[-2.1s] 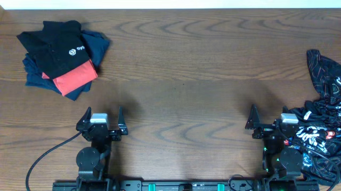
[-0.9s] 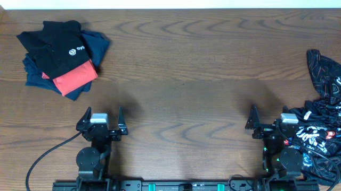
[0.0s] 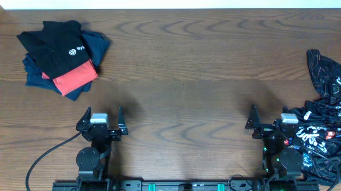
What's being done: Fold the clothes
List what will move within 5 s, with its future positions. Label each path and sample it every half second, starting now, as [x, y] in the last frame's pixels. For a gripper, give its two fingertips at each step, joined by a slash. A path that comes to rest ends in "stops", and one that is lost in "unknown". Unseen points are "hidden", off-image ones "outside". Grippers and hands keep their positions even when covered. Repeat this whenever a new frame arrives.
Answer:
black printed T-shirt: [322, 123] [322, 123] [322, 123] [322, 123] [322, 123] [321, 121] [300, 113] [273, 103] [273, 103] [266, 102] [232, 93]
robot's left gripper: [91, 108]/[120, 108] [91, 108]/[120, 108] [92, 109]/[120, 108] [102, 118]/[127, 113] [107, 124]/[131, 116] [112, 124]/[127, 119] [115, 121]/[125, 118] [110, 120]/[132, 111] [144, 106]/[164, 103] [186, 115]/[200, 115] [183, 93]/[183, 92]
robot's right gripper: [254, 105]/[282, 107] [254, 105]/[282, 107] [249, 106]/[276, 107] [258, 110]/[286, 118] [257, 116]/[282, 128] [275, 126]/[275, 126] [223, 98]/[223, 98] [201, 102]/[209, 99] [242, 107]/[255, 111] [253, 113]/[269, 119] [255, 115]/[270, 122]

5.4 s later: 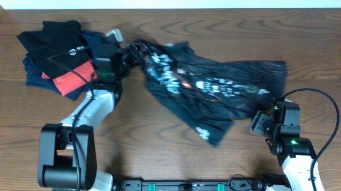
black printed T-shirt: [208, 86] [192, 84] [192, 84] [192, 84] [190, 86] [179, 92] stops
robot's left gripper: [135, 47]/[142, 43] [151, 114]/[168, 102] [157, 114]/[171, 107] [157, 113]/[165, 109] [155, 127]/[155, 126] [121, 128]/[122, 128] [114, 125]/[115, 125] [114, 125]/[115, 125] [114, 125]/[115, 125] [114, 122]/[115, 122] [114, 121]/[114, 121]
robot's right gripper: [255, 115]/[272, 123] [254, 116]/[272, 123] [254, 118]/[272, 125] [254, 118]/[272, 126] [254, 122]/[272, 129] [251, 111]/[268, 119] [250, 98]/[267, 105] [256, 93]/[256, 93] [277, 61]/[277, 61] [275, 60]/[281, 63] [260, 97]/[273, 105]

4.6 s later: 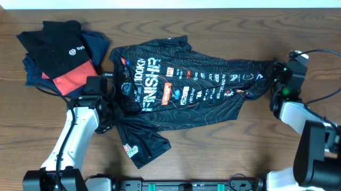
robot's left gripper: [114, 121]/[115, 121] [114, 121]/[114, 120] [114, 121]/[114, 120] [114, 121]/[114, 120] [114, 121]/[114, 120] [114, 122]/[114, 122] [127, 128]/[141, 120] [154, 125]/[169, 120] [161, 127]/[162, 127] [127, 115]/[127, 115] [123, 117]/[123, 116]
robot's right gripper: [274, 61]/[282, 65] [255, 108]/[268, 115] [237, 108]/[251, 113] [237, 109]/[237, 109] [250, 76]/[250, 76] [240, 102]/[244, 102] [247, 99]/[255, 100] [245, 101]/[253, 102] [246, 102]/[255, 104] [235, 108]/[242, 109] [234, 102]/[243, 104]

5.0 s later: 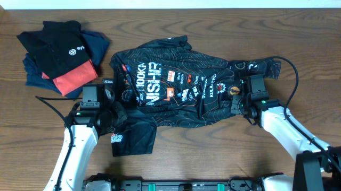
black printed T-shirt: [177, 90] [178, 89] [178, 88] [173, 87] [173, 87] [173, 87] [173, 87] [179, 91] [185, 95] stops
robot's left gripper: [123, 117]/[123, 116] [123, 117]/[123, 116] [123, 117]/[123, 117] [123, 118]/[123, 118] [121, 119]/[122, 118] [121, 119]/[122, 118] [121, 119]/[122, 118] [122, 119]/[122, 118] [120, 119]/[121, 119] [116, 120]/[116, 119] [116, 120]/[116, 120]
robot's right gripper: [233, 103]/[242, 105] [241, 97]/[241, 97] [262, 86]/[262, 86] [223, 79]/[225, 79] [215, 86]/[223, 85] [221, 90]/[229, 90] [221, 90]/[221, 90] [259, 121]/[259, 121] [258, 124]/[267, 129] [249, 127]/[266, 138] [257, 127]/[271, 141]

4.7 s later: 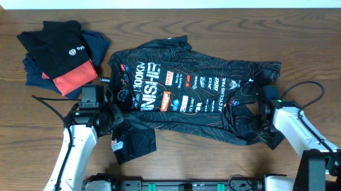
black printed T-shirt: [186, 95] [185, 95] [185, 94] [183, 89] [185, 82] [192, 91] [200, 89] [212, 31] [217, 37] [213, 86] [212, 96]
robot's left gripper: [116, 120]/[116, 119] [116, 120]/[116, 120] [116, 120]/[116, 120] [118, 115]/[119, 114] [98, 68]/[99, 68] [80, 69]/[80, 69] [111, 36]/[112, 36] outside [131, 40]/[132, 40] [144, 127]/[144, 126] [146, 119]/[146, 118]
robot's right gripper: [254, 131]/[270, 144] [254, 122]/[268, 136] [261, 125]/[261, 125] [264, 122]/[264, 122] [322, 75]/[322, 75] outside [332, 53]/[332, 53] outside outside [317, 126]/[317, 126] [306, 108]/[306, 108]

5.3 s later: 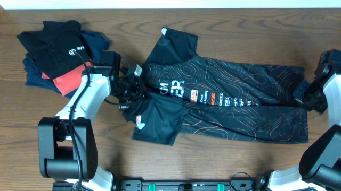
robot's left gripper: [151, 98]/[151, 97] [152, 90]/[152, 90] [150, 85]/[150, 85] [146, 91]/[156, 88] [141, 106]/[152, 102] [139, 108]/[146, 107] [143, 108]/[144, 108] [148, 80]/[149, 80] [132, 94]/[146, 91] [129, 102]/[143, 99] [128, 114]/[142, 111]
robot's right gripper: [302, 107]/[302, 107] [306, 109]/[306, 109] [310, 103]/[310, 103] [298, 108]/[311, 120] [286, 123]/[299, 135] [286, 123]/[299, 135] [286, 123]/[299, 135] [286, 123]/[299, 135] [286, 123]/[299, 136] [284, 123]/[297, 134] [292, 130]/[306, 142]

